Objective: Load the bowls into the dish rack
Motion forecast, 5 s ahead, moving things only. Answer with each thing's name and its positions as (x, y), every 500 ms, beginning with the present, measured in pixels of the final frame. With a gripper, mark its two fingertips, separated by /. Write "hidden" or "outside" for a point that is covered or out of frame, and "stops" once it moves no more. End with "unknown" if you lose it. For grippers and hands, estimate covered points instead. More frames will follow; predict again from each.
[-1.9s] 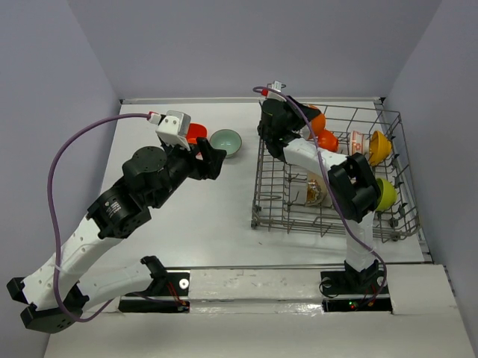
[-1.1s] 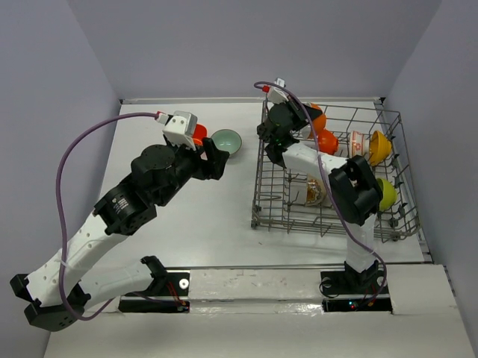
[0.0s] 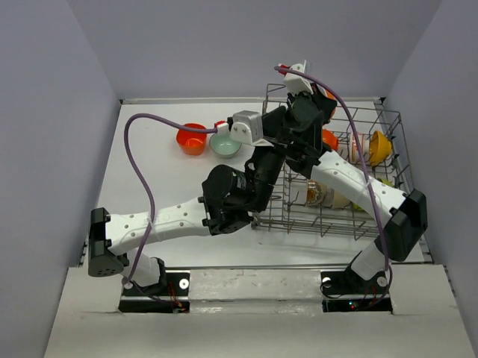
round orange bowl with white interior: (318, 103) (294, 92) (258, 139) (257, 153) (264, 151) stops
robot's left gripper: (284, 106)/(320, 109) (314, 121)/(363, 127) (288, 129)/(337, 134) (262, 128)/(304, 139) (153, 114)/(189, 100) (183, 131)/(226, 126) (177, 93)/(218, 92) (229, 118)/(258, 125) (237, 130)/(259, 135) (244, 135)/(251, 136) (246, 138)/(248, 139)
robot's right gripper: (333, 98)/(333, 98) (317, 85)/(317, 85) (275, 127)/(275, 127) (273, 145)/(273, 145) (282, 138)/(282, 138) (276, 141)/(276, 141) stops

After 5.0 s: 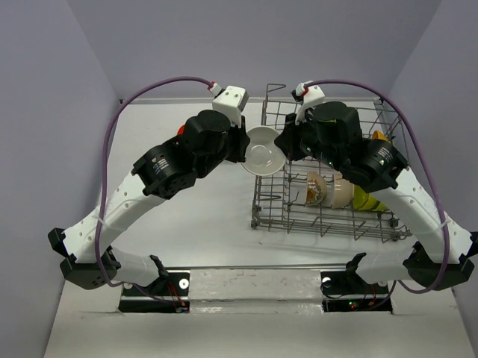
round orange bowl with white interior: (263, 151) (264, 152) (264, 152) (265, 152) (267, 153) (271, 151) (285, 142) (296, 119) (297, 122) (299, 128) hidden
robot's left gripper: (246, 138)/(248, 139) (247, 140)/(249, 140) (247, 140)/(250, 141) (248, 140)/(251, 141) (251, 142)/(253, 142) (254, 140)/(256, 140) (269, 130)/(271, 130) (282, 113)/(284, 113) (282, 115)/(284, 116) (286, 117)/(288, 117) (286, 118)/(288, 119)
robot's right gripper: (276, 138)/(276, 138) (277, 140)/(277, 140) (277, 141)/(277, 141) (278, 141)/(278, 141) (276, 141)/(288, 136) (290, 129)/(309, 124) (296, 126)/(315, 119) (281, 142)/(296, 133) (279, 140)/(294, 131) (279, 139)/(280, 138) (277, 141)/(278, 141)

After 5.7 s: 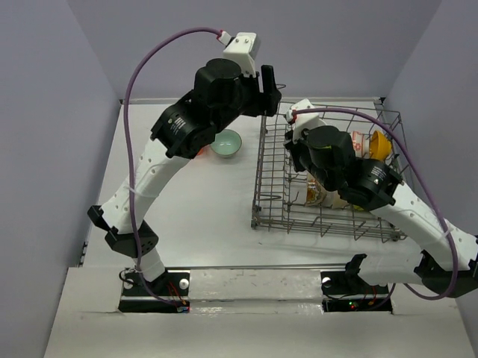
round orange bowl with white interior: hidden (332, 125) (300, 123) (290, 125) (286, 133) (284, 132) (279, 137) (277, 139) (280, 137) stops
robot's left gripper: (255, 91)/(280, 94) (225, 78)/(251, 79) (227, 87)/(253, 88) (228, 91)/(254, 92) (227, 91)/(253, 92) (231, 92)/(257, 94) stops
robot's right gripper: (289, 143)/(290, 142) (309, 118)/(309, 118) (293, 116)/(294, 116) (288, 115)/(288, 116) (283, 127)/(283, 127) (280, 122)/(280, 122) (275, 128)/(275, 128) (275, 129)/(275, 130) (281, 124)/(284, 126) (287, 123)/(291, 127) (291, 127)/(298, 132)

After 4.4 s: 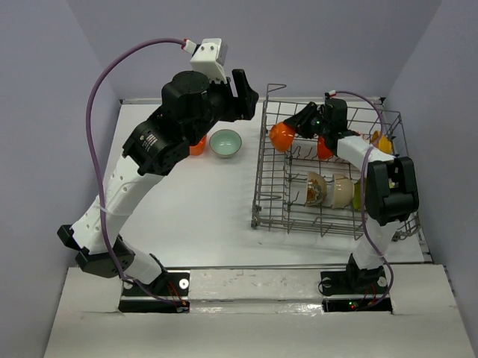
square red-orange bowl: (192, 139) (192, 139) (192, 139) (192, 139) (192, 139) (192, 139) (192, 139) (192, 139) (191, 140) (191, 136) (195, 118)
robot's left gripper: (232, 93)/(257, 94) (232, 93)/(257, 94) (232, 95)/(257, 97) (182, 100)/(206, 93) (167, 117)/(183, 107) (170, 134)/(185, 125) (169, 142)/(183, 134) (173, 146)/(184, 141) (178, 147)/(179, 146) (178, 142)/(179, 141) (181, 120)/(182, 120)
robot's right gripper: (286, 123)/(290, 127) (291, 125)/(297, 130) (291, 130)/(300, 134) (298, 109)/(309, 114) (322, 106)/(336, 109) (319, 117)/(334, 119) (319, 118)/(333, 121) (317, 119)/(332, 121) (317, 119)/(332, 121) (317, 120)/(332, 122) (260, 134)/(276, 128)

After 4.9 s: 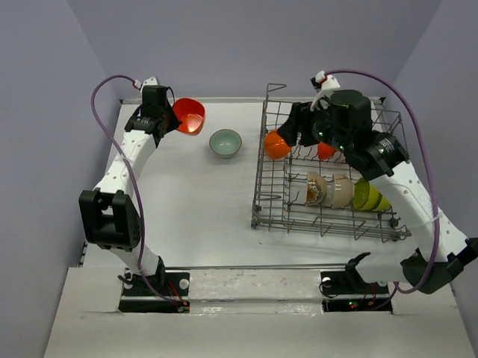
square red-orange bowl: (188, 116) (214, 122) (211, 136) (213, 145) (217, 148) (222, 151) (224, 152) (221, 155) (221, 158) (224, 157) (240, 150)
robot's left gripper: (173, 123)/(175, 123) (199, 124)/(201, 124) (193, 137)/(195, 136) (195, 144)/(197, 144) (200, 148)/(202, 148) (206, 146)/(207, 146) (209, 147)/(211, 148) (206, 150)/(208, 150) (206, 151)/(208, 152) (207, 148)/(210, 149) (217, 129)/(231, 134)
robot's right gripper: (277, 129)/(293, 126) (226, 158)/(242, 144) (216, 178)/(230, 162) (210, 174)/(223, 158) (206, 181)/(218, 162) (209, 182)/(221, 160) (207, 189)/(216, 167) (209, 185)/(217, 165) (211, 178)/(215, 167) (210, 177)/(214, 168) (221, 164)/(221, 164)

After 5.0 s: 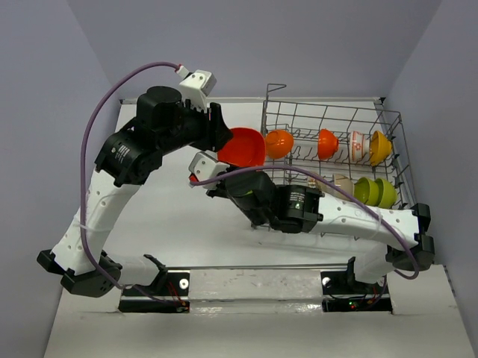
square red-orange bowl: (241, 149) (259, 146) (275, 143) (288, 148) (315, 130) (311, 142) (283, 151) (279, 155) (276, 153) (274, 160) (272, 163)
robot's left gripper: (218, 128)/(232, 133) (226, 121)/(247, 127) (240, 118)/(262, 122) (225, 87)/(251, 86) (217, 79)/(244, 77) (207, 83)/(234, 82) (211, 92)/(237, 92) (211, 92)/(237, 92) stops
robot's right gripper: (221, 163)/(221, 163) (233, 159)/(233, 158) (248, 157)/(248, 157) (261, 158)/(261, 158) (285, 136)/(285, 135) (295, 135)/(295, 135) (275, 144)/(275, 144) (274, 144)/(274, 144) (273, 143)/(273, 143) (273, 147)/(273, 147) (271, 151)/(271, 151)

